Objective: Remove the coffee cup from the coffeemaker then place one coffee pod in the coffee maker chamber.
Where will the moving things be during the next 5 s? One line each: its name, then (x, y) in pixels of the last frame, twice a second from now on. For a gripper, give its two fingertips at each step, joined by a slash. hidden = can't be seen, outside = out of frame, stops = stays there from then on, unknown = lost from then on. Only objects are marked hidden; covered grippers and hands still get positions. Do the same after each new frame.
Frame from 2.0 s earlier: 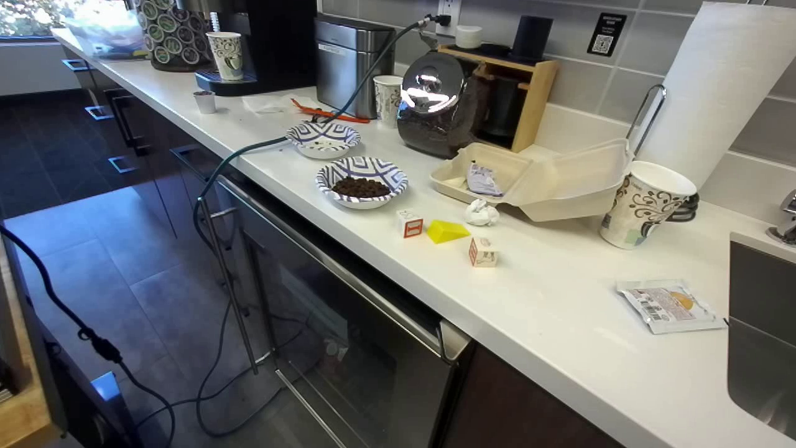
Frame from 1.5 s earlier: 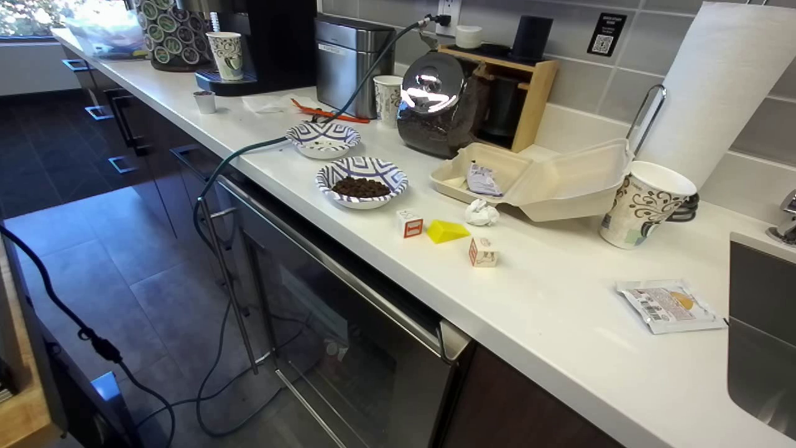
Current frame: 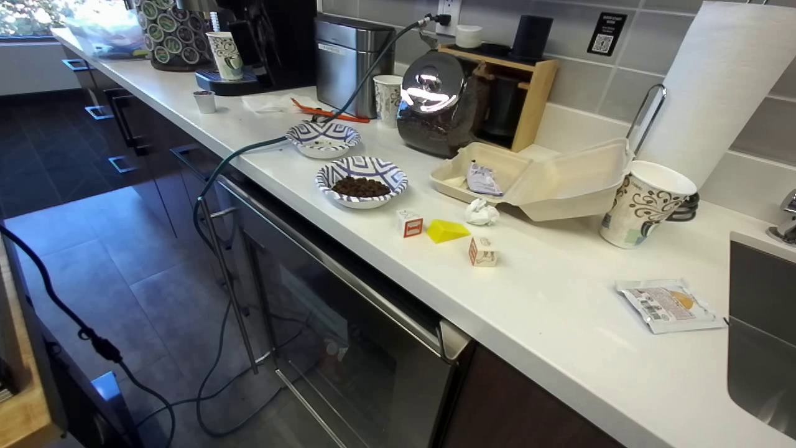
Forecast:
gripper: (271, 89)/(276, 72) (272, 85)/(276, 68) (266, 74)/(264, 57) (214, 25)/(199, 4) (202, 12)/outside outside (187, 15)/outside (215, 29)/(202, 18) (204, 27)/(199, 18) (218, 39)/(218, 30) (232, 47)/(233, 41)

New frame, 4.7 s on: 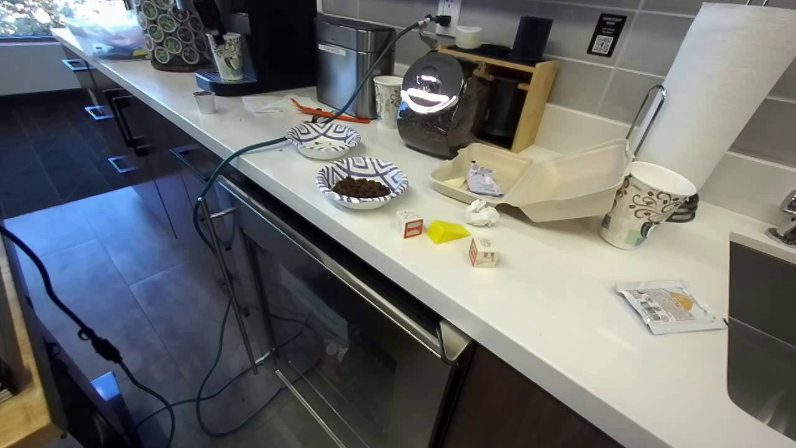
patterned paper coffee cup: (228, 56) (233, 57) (238, 57) (245, 63) (253, 73) (260, 85) (261, 93) stops
gripper: (223, 43)/(224, 34) (235, 47)/(236, 43) (235, 43)/(235, 43) (267, 36)/(268, 36) (254, 69)/(255, 69) (253, 68)/(254, 67) (237, 48)/(245, 35) (185, 39)/(187, 20) (188, 59)/(183, 52) (196, 85)/(183, 78) (211, 90)/(200, 82)

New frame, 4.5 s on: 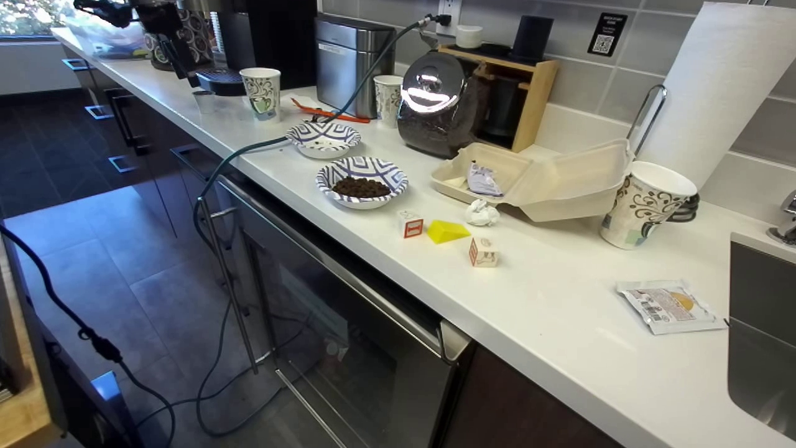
small white coffee pod: (205, 102) (205, 102) (205, 102) (204, 75) hidden hidden hidden hidden hidden hidden hidden
gripper: (197, 86)/(184, 79) (211, 90)/(200, 82) (211, 99)/(203, 93) (216, 92)/(210, 87) outside outside outside outside outside outside outside

